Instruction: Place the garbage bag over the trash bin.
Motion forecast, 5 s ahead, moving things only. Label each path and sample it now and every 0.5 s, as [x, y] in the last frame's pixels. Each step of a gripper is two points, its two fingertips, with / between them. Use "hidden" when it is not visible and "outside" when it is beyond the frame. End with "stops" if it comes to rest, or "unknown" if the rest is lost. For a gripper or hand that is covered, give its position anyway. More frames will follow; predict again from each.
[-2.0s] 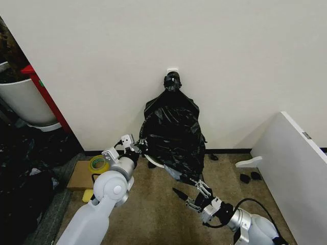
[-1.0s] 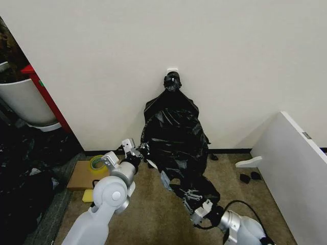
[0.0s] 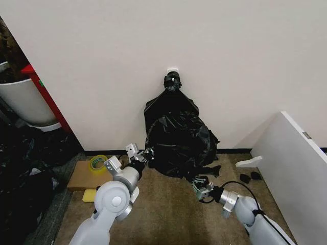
black garbage bag: [182, 145] [177, 143] [174, 143] [175, 141] [175, 144] [177, 149] [178, 152] stops
white trash bin: [177, 145] [173, 143] [171, 143] [171, 141] [172, 144] [174, 148] [175, 150] [175, 150] [173, 149] stops
robot's left gripper: [154, 145]/[154, 145] [149, 140]/[149, 140] [145, 141]/[145, 141] [148, 138]/[148, 138] [148, 138]/[148, 138] [149, 145]/[149, 145] [149, 146]/[149, 146] [148, 146]/[148, 146] [147, 145]/[147, 145] [147, 140]/[147, 140] [148, 141]/[148, 141]
robot's right gripper: [184, 174]/[184, 174] [194, 183]/[193, 185] [200, 178]/[193, 195] [199, 136]/[187, 141] [183, 139]/[183, 139] [180, 140]/[180, 140] [178, 133]/[178, 133] [185, 134]/[185, 134] [172, 140]/[172, 140] [172, 147]/[172, 147] [184, 137]/[184, 137]

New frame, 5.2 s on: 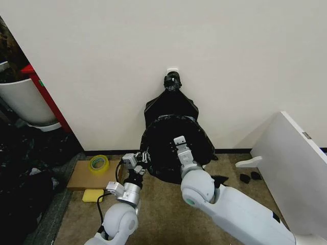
black garbage bag: [179, 150] [180, 151] [180, 152] [167, 148] [162, 149] [162, 149] [164, 149] [165, 150] [170, 154] [170, 157] [165, 154]
white trash bin: [174, 146] [175, 147] [175, 148] [164, 146] [160, 146] [159, 146] [162, 147] [163, 148] [167, 153] [165, 156] [161, 153]
robot's left gripper: [148, 142]/[148, 142] [147, 143]/[148, 143] [147, 143]/[147, 143] [138, 144]/[138, 144] [135, 146]/[136, 146] [136, 148]/[136, 148] [137, 148]/[137, 148] [138, 149]/[138, 149] [142, 152]/[142, 152] [140, 154]/[140, 154] [136, 151]/[136, 151]
robot's right gripper: [178, 138]/[178, 138] [175, 152]/[175, 152] [182, 142]/[182, 142] [175, 139]/[162, 148] [203, 162]/[181, 169] [198, 163]/[178, 175] [191, 164]/[181, 173] [193, 168]/[193, 168] [198, 162]/[198, 162] [204, 163]/[201, 167] [219, 155]/[210, 169]

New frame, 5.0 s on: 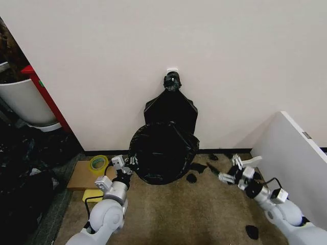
black garbage bag: [165, 154] [167, 155] [169, 156] [171, 156] [173, 154] [172, 151] [171, 150] [175, 152] [176, 153] stops
white trash bin: [161, 153] [163, 154] [165, 155] [166, 154] [166, 153] [165, 150] [165, 149] [169, 151] stops
robot's left gripper: [136, 151]/[136, 151] [138, 149]/[138, 149] [140, 150]/[140, 150] [141, 150]/[141, 150] [141, 146]/[142, 146] [140, 142]/[140, 142] [139, 144]/[139, 144] [145, 145]/[145, 145] [146, 145]/[146, 145] [144, 144]/[144, 144] [142, 144]/[143, 144]
robot's right gripper: [219, 155]/[210, 169] [204, 141]/[190, 153] [202, 141]/[195, 147] [205, 140]/[205, 140] [215, 138]/[215, 138] [209, 145]/[206, 147] [243, 135]/[225, 136] [191, 149]/[177, 154] [174, 150]/[172, 151] [174, 146]/[174, 146] [169, 138]/[169, 139]

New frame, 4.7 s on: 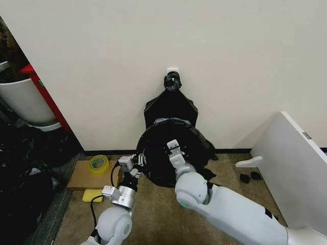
black garbage bag: [176, 154] [173, 156] [172, 154] [175, 155] [177, 156] [173, 157] [167, 157] [162, 158] stops
white trash bin: [170, 151] [169, 153] [169, 148] [172, 148] [173, 149] [168, 153] [163, 155] [158, 156] stops
robot's left gripper: [144, 144]/[144, 144] [142, 145]/[142, 145] [141, 140]/[141, 140] [144, 141]/[144, 141] [145, 142]/[145, 142] [142, 147]/[143, 147] [134, 152]/[134, 152] [129, 155]/[129, 155] [134, 158]/[134, 158] stops
robot's right gripper: [174, 140]/[174, 140] [171, 149]/[171, 149] [171, 162]/[171, 162] [176, 147]/[176, 147] [181, 143]/[181, 143] [169, 145]/[161, 151] [172, 152]/[155, 175] [200, 158]/[183, 175] [201, 154]/[185, 169] [206, 154]/[191, 168] [244, 147]/[221, 152]

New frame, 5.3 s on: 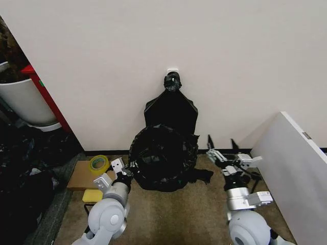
black garbage bag: [166, 159] [168, 158] [169, 157] [169, 155] [168, 154] [164, 155] [163, 155] [166, 156] [168, 157] [168, 163] [168, 171]
white trash bin: [161, 157] [164, 156] [165, 155] [166, 153] [166, 152] [162, 154] [161, 154] [163, 155] [164, 156] [165, 162] [165, 171]
robot's left gripper: [136, 158]/[136, 157] [139, 156]/[139, 156] [142, 155]/[142, 155] [144, 155]/[145, 155] [142, 156]/[142, 156] [137, 156]/[137, 156] [136, 155]/[136, 155] [136, 155]/[136, 155] [138, 157]/[138, 157] [141, 159]/[141, 159] [137, 156]/[137, 156]
robot's right gripper: [237, 140]/[216, 138] [219, 146]/[200, 146] [220, 146]/[200, 145] [218, 144]/[198, 144] [223, 142]/[202, 143] [233, 142]/[212, 141] [204, 162]/[190, 174] [203, 166]/[198, 172] [204, 173]/[204, 173] [208, 166]/[208, 166] [208, 170]/[201, 179]

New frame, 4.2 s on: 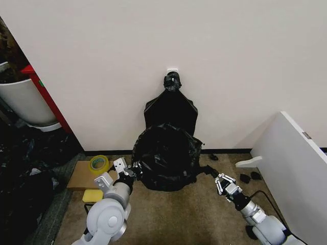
black garbage bag: [169, 157] [168, 166] [168, 175] [168, 180] [170, 178] [174, 175] stops
white trash bin: [165, 156] [165, 165] [165, 174] [165, 179] [166, 179] [170, 179] stops
robot's left gripper: [139, 158]/[139, 158] [140, 158]/[140, 158] [137, 163]/[138, 163] [143, 184]/[143, 184] [137, 182]/[143, 178] [125, 180]/[141, 171] [118, 143]/[140, 142] [114, 134]/[137, 137] [100, 134]/[122, 135] [102, 140]/[122, 139] [105, 138]/[126, 138]
robot's right gripper: [207, 168]/[207, 168] [206, 169]/[203, 172] [215, 160]/[205, 175] [219, 147]/[200, 162] [216, 150]/[197, 164] [219, 150]/[199, 162] [239, 146]/[215, 151] [259, 144]/[232, 144] [266, 138]/[238, 139] [264, 141]/[238, 143] [268, 145]/[241, 145]

